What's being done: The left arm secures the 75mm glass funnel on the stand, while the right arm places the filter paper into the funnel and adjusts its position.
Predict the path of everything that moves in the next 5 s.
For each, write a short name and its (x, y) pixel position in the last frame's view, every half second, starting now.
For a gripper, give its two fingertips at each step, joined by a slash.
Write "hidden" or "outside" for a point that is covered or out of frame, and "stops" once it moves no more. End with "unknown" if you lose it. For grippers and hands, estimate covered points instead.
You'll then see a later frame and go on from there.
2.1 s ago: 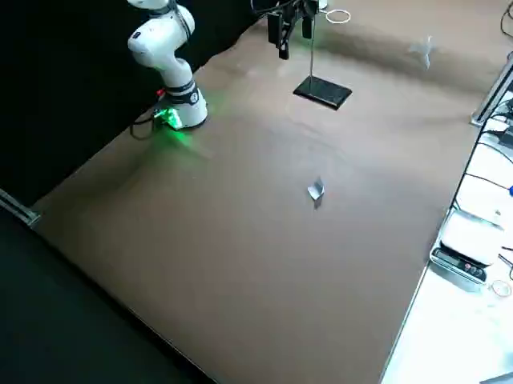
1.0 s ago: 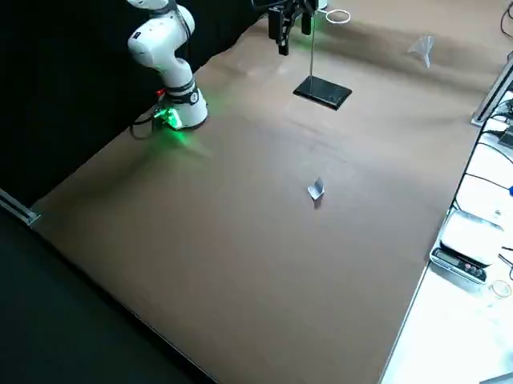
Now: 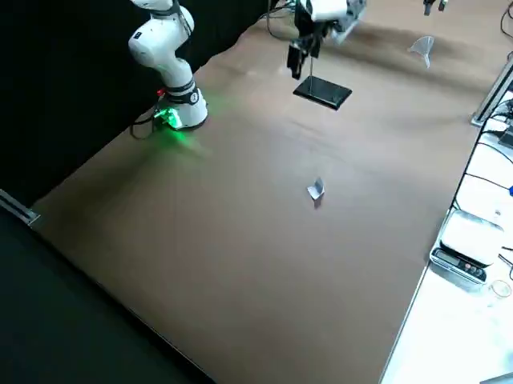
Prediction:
clear glass funnel: (423, 50) (423, 50) (423, 50) (424, 49) (425, 49) (432, 39) (441, 25) (433, 10) (425, 1) hidden hidden
robot's left gripper: (441, 8)/(428, 12) (440, 26)/(424, 30) (439, 31)/(427, 34) (437, 33)/(427, 36) (434, 35)/(430, 36) (434, 35)/(433, 35) (448, 18)/(447, 19) outside outside outside outside
robot's right gripper: (297, 77)/(313, 57) (298, 127)/(308, 99) (298, 162)/(307, 135) (305, 191)/(314, 165) (324, 199)/(325, 175) (322, 209)/(317, 186) (330, 205)/(323, 185) (326, 206)/(319, 190) (325, 204)/(319, 192) (323, 202)/(320, 195) (317, 197)/(317, 197)

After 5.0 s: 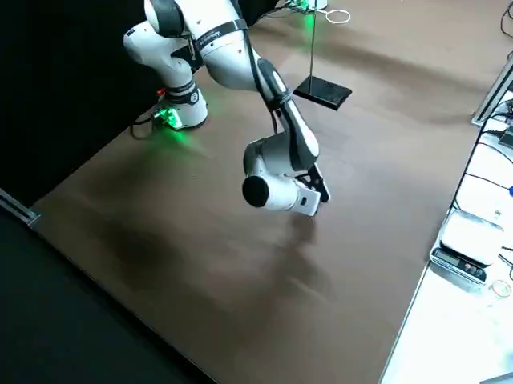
robot's right gripper: (317, 197)/(317, 197) (305, 180)/(305, 180) (298, 147)/(298, 146) (310, 106)/(310, 105) (303, 92)/(303, 92) (301, 95)/(301, 94) stops

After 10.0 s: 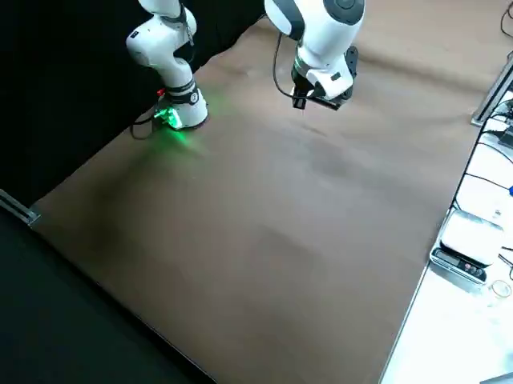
robot's right gripper: (297, 98)/(297, 98) (296, 99)/(296, 98) (296, 99)/(296, 99) (296, 99)/(296, 99) (296, 99)/(296, 99) (295, 99)/(296, 99) (298, 95)/(298, 95) (312, 64)/(312, 64) (324, 29)/(324, 28) (330, 5)/(330, 5) (331, 2)/(331, 2)

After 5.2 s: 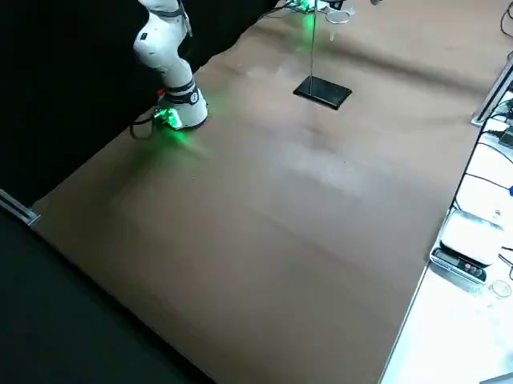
robot's right gripper: (331, 2)/(331, 2) (333, 2)/(333, 2) outside (337, 5)/(337, 5) (338, 12)/(339, 9) (337, 18)/(341, 4) (337, 44)/(342, 30) (321, 70)/(326, 59) (307, 63)/(313, 52) (304, 54)/(312, 42) (304, 49)/(314, 37)

